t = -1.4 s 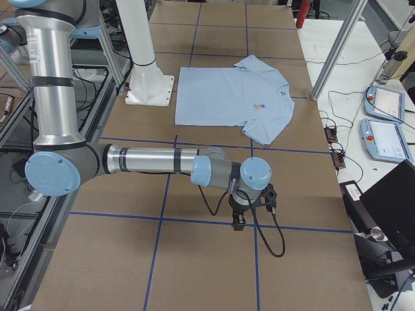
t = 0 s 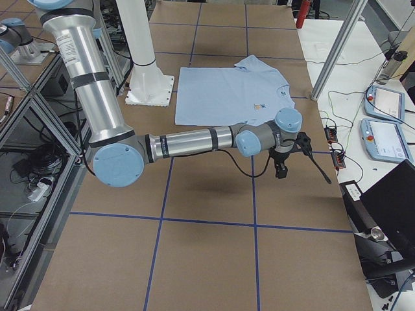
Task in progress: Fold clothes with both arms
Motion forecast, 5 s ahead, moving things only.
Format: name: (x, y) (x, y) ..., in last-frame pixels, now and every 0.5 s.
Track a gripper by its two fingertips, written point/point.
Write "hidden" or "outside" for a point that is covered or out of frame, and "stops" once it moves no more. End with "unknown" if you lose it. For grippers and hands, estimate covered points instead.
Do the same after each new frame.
robot's left gripper: outside/(246, 1) outside/(248, 3) outside/(249, 3) outside/(249, 3) outside/(250, 3) outside/(250, 3) outside/(251, 3) outside/(251, 2) outside/(253, 2) (259, 8)/(258, 13) (254, 33)/(256, 37)
robot's right gripper: (272, 149)/(279, 166) (266, 131)/(271, 145) (266, 132)/(272, 145) (264, 136)/(270, 148) (266, 140)/(268, 146) (269, 135)/(269, 135) (261, 113)/(261, 113) (275, 104)/(275, 104) (275, 99)/(277, 104) (266, 89)/(268, 100) (260, 101)/(260, 114)

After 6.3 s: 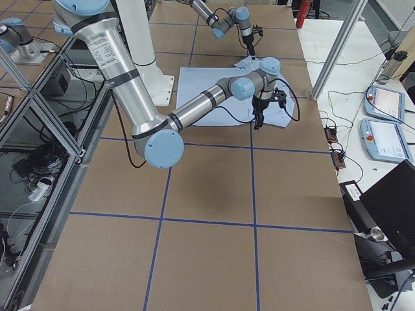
robot's left gripper: (251, 55)/(253, 60) (252, 57)/(253, 60) (253, 58)/(253, 58) (257, 67)/(257, 67) (263, 80)/(264, 81) (262, 77)/(266, 81) (247, 63)/(250, 68) (230, 43)/(231, 48) (227, 39)/(228, 43) stops
robot's right gripper: (254, 115)/(256, 129) (254, 115)/(256, 128) (254, 114)/(256, 128) (253, 113)/(255, 127) (253, 115)/(254, 129) (252, 115)/(254, 129) (236, 114)/(236, 128) (201, 112)/(199, 125) (181, 116)/(178, 128) (179, 117)/(177, 127) (178, 121)/(178, 124)

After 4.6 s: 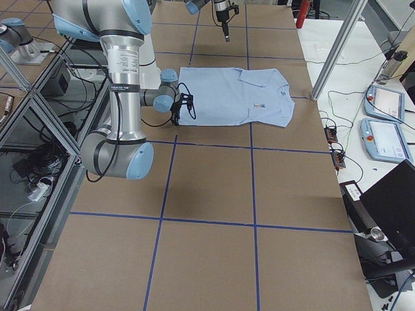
robot's left gripper: (227, 38)/(228, 43) (227, 39)/(228, 43) (221, 44)/(222, 48) (196, 59)/(199, 64) (183, 64)/(187, 70) (179, 65)/(182, 72) (179, 65)/(182, 72) (180, 66)/(183, 72) (181, 68)/(183, 71) (182, 68)/(182, 69) (182, 67)/(182, 67)
robot's right gripper: (178, 118)/(177, 126) (178, 122)/(178, 123) (180, 120)/(180, 120) (182, 114)/(182, 114) stops

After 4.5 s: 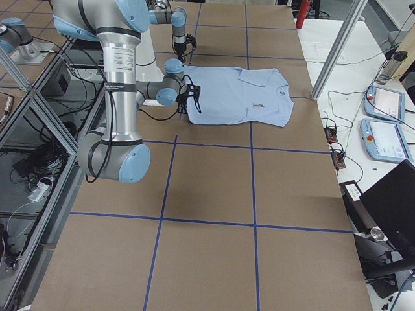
light blue T-shirt: (236, 95) (230, 95) (224, 96) (221, 96) (228, 96) (234, 96) (238, 97) (239, 97) stops
robot's left gripper: (182, 68)/(182, 69) (182, 67)/(182, 67) (177, 61)/(177, 62) (163, 55)/(163, 55) (178, 53)/(178, 53) (206, 54)/(206, 54) (235, 51)/(235, 52) (253, 56)/(253, 57) (257, 61)/(257, 61) stops
robot's right gripper: (185, 113)/(185, 113) (185, 113)/(185, 113) (175, 112)/(175, 112) (160, 107)/(160, 108) (187, 103)/(187, 103) (225, 102)/(225, 102) (252, 103)/(252, 103) (267, 104)/(267, 105) (272, 111)/(272, 111) stops

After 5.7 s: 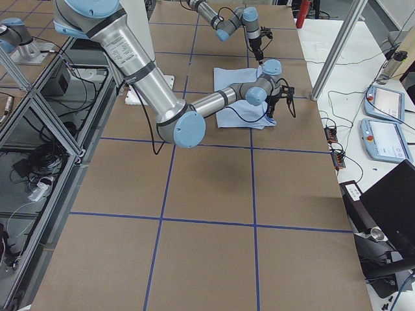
light blue T-shirt: (243, 98) (243, 98) (243, 98) (243, 98) (243, 98) (242, 98) (232, 103) (221, 107) (212, 110) (203, 112) (201, 113)
robot's left gripper: (257, 60)/(261, 65) (256, 55)/(260, 61) (255, 53)/(260, 58) (255, 53)/(259, 58) (255, 53)/(259, 58) (254, 52)/(259, 58) (254, 52)/(259, 58) (253, 52)/(258, 57) (250, 54)/(255, 59) (238, 61)/(243, 65) (210, 71)/(217, 77)
robot's right gripper: (272, 111)/(270, 118) (256, 110)/(254, 124) (231, 114)/(229, 128) (225, 117)/(223, 129) (223, 121)/(222, 128) (221, 123)/(221, 126) (217, 123)/(217, 123) (189, 120)/(189, 120) (158, 119)/(158, 120) (164, 108)/(163, 118) (188, 97)/(187, 112)

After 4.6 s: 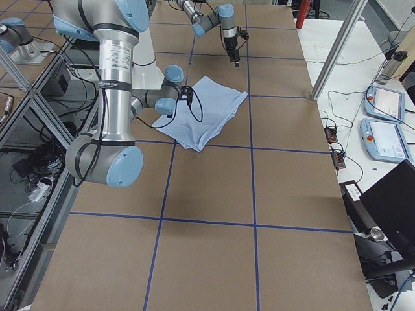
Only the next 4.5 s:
light blue T-shirt: (201, 113) (201, 113) (201, 113) (201, 113) (201, 113) (205, 110) (216, 103) (226, 97) (232, 97) (238, 97)
robot's left gripper: (231, 64)/(236, 68) (204, 73)/(212, 79) (201, 75)/(208, 80) (202, 77)/(207, 80) (204, 79)/(205, 79) (208, 77)/(208, 77) (230, 68)/(230, 68) (252, 70)/(252, 71) (267, 77)/(268, 77) (274, 78)/(274, 78)
robot's right gripper: (172, 102)/(171, 116) (192, 97)/(190, 112) (195, 96)/(194, 111) (196, 96)/(195, 111) (197, 96)/(195, 111) (197, 96)/(195, 111) (197, 96)/(196, 111) (199, 98)/(197, 113) stops

